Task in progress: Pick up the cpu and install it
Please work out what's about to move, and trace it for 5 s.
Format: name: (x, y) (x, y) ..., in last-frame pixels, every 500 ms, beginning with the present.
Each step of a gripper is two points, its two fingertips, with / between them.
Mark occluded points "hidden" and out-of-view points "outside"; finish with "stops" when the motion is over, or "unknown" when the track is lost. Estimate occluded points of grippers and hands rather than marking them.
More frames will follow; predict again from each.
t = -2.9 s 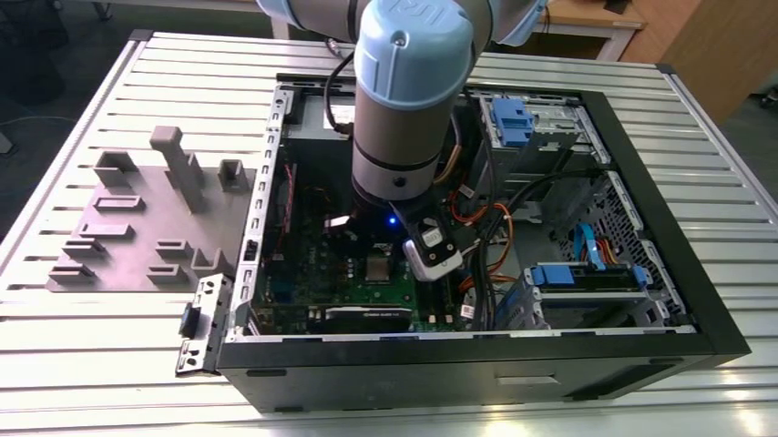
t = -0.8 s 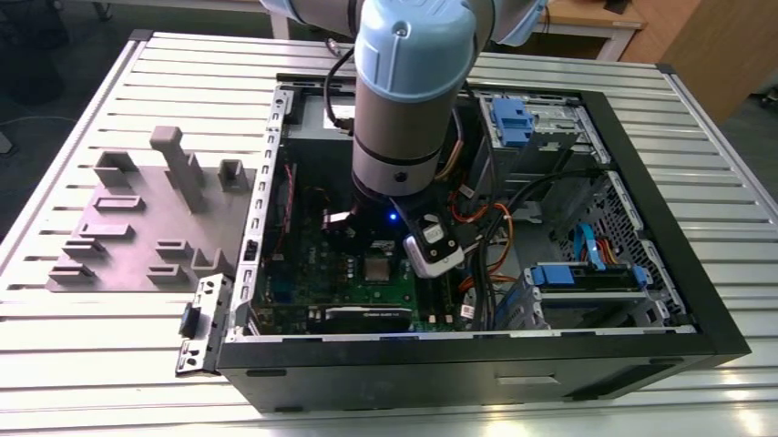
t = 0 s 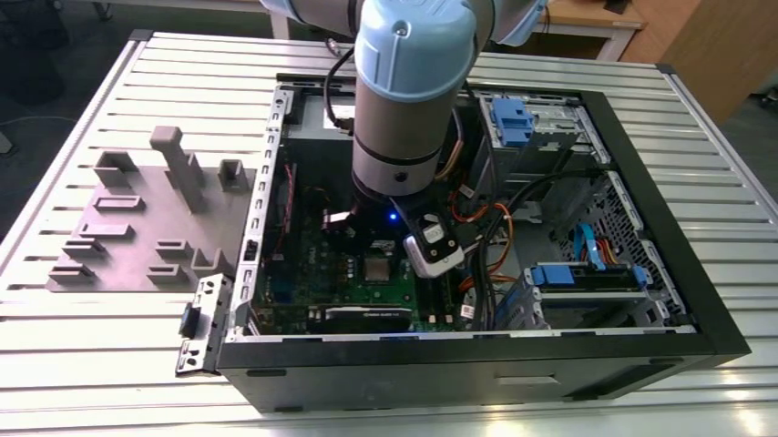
gripper: (399, 268)/(367, 268) (399, 268)/(367, 268) (399, 265)/(368, 266) (390, 264)/(378, 264) (385, 263)/(383, 263) stops

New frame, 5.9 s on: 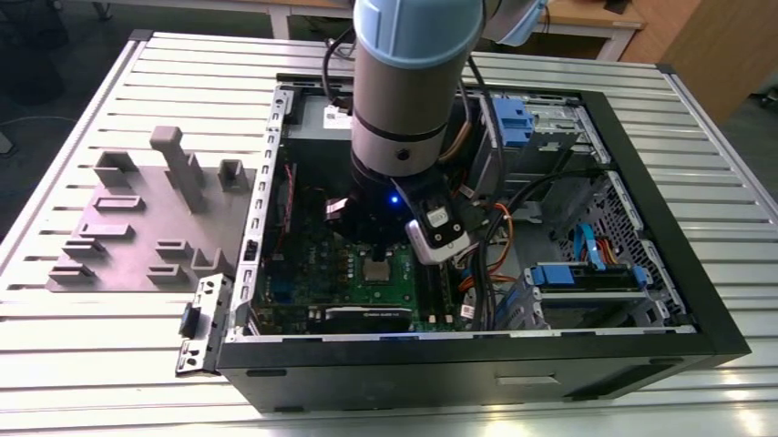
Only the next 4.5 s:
gripper: (383, 258)/(383, 258) (383, 266)/(383, 266) (382, 271)/(381, 271) (385, 272)/(379, 272) (385, 274)/(378, 274) (394, 271)/(368, 271) (394, 272)/(368, 272) (398, 272)/(366, 272) stops

